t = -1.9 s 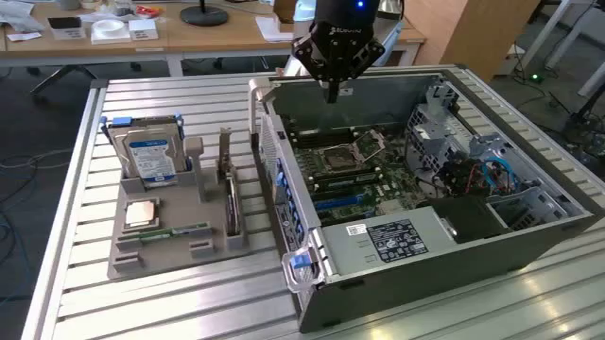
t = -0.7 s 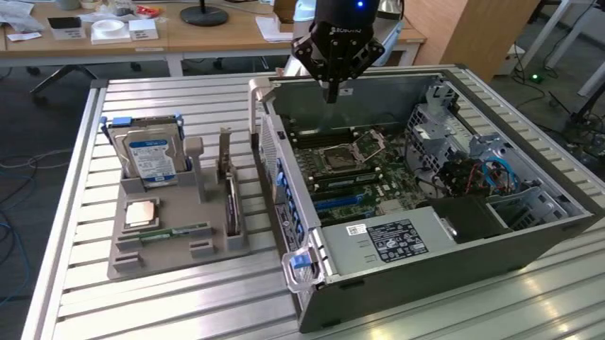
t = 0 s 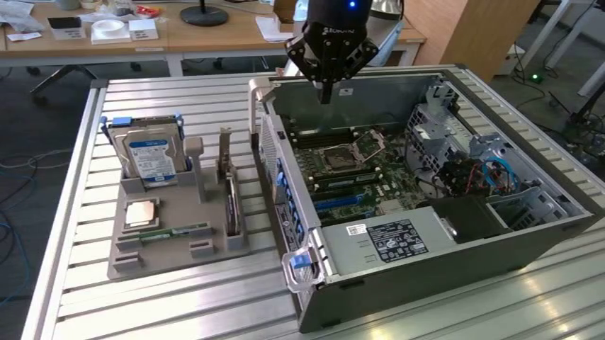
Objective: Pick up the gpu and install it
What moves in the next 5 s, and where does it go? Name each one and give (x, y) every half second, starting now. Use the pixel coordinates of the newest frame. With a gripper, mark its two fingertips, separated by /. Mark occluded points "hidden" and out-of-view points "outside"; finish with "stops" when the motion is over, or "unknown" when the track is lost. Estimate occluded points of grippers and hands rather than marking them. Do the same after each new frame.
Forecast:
gripper: (323, 101)/(323, 101) (319, 101)/(318, 101) (314, 102)/(314, 102) (310, 102)/(309, 102) (305, 103)/(305, 103) (300, 103)/(300, 103) (295, 104)/(295, 104) (289, 105)/(289, 105) (283, 106)/(283, 106) (275, 107)/(275, 107) (264, 108)/(263, 108)

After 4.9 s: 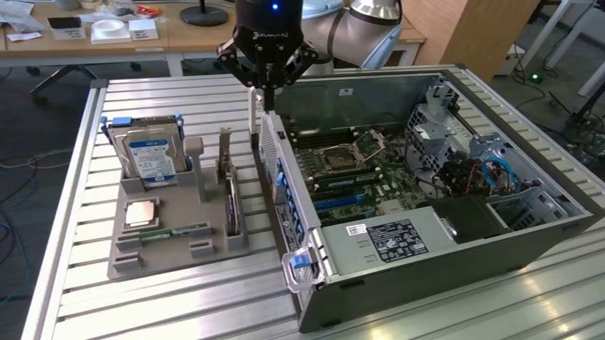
gripper: (266, 108)/(266, 108) (254, 109)/(254, 109) (244, 111)/(244, 111) (233, 112)/(233, 112) (226, 113)/(226, 113) (226, 113)/(226, 113) (226, 115)/(226, 115) (226, 115)/(226, 115) (226, 116)/(225, 116) stops

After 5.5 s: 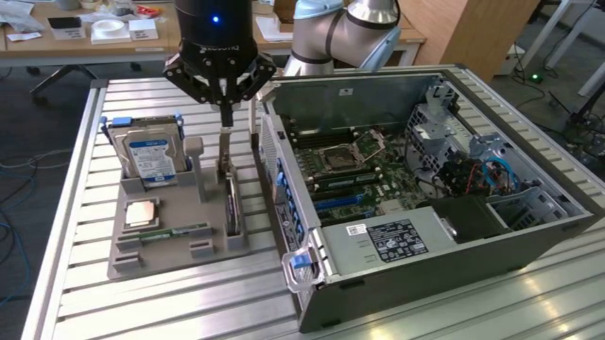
gripper: (227, 124)/(227, 124) (227, 126)/(227, 126) (227, 130)/(226, 130) (226, 132)/(226, 132) (226, 132)/(226, 132) (225, 133)/(224, 133) stops

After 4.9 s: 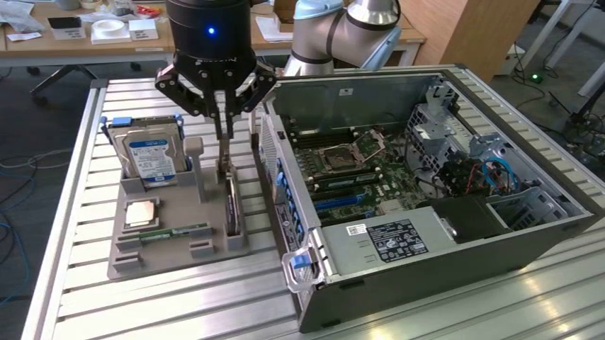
gripper: (226, 136)/(223, 136) (235, 135)/(215, 137) (237, 135)/(212, 137) (237, 138)/(212, 140) (237, 142)/(213, 144) (238, 142)/(213, 144) (238, 147)/(214, 149) (238, 152)/(214, 154) (238, 156)/(215, 159) (239, 161)/(215, 163) (239, 165)/(216, 168)

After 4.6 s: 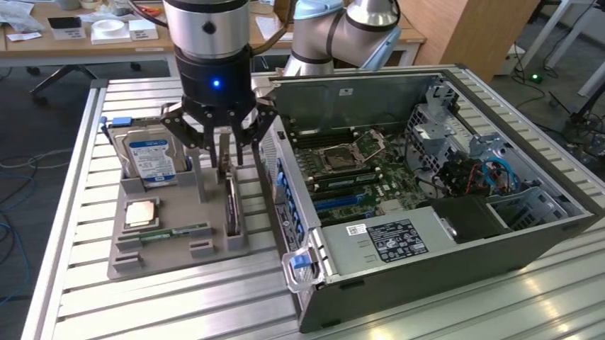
gripper: (239, 162)/(215, 164) (239, 166)/(216, 168) (239, 170)/(216, 172) (239, 173)/(216, 175) (239, 175)/(217, 177) (239, 175)/(217, 177) (239, 176)/(217, 178) (239, 179)/(217, 181) stops

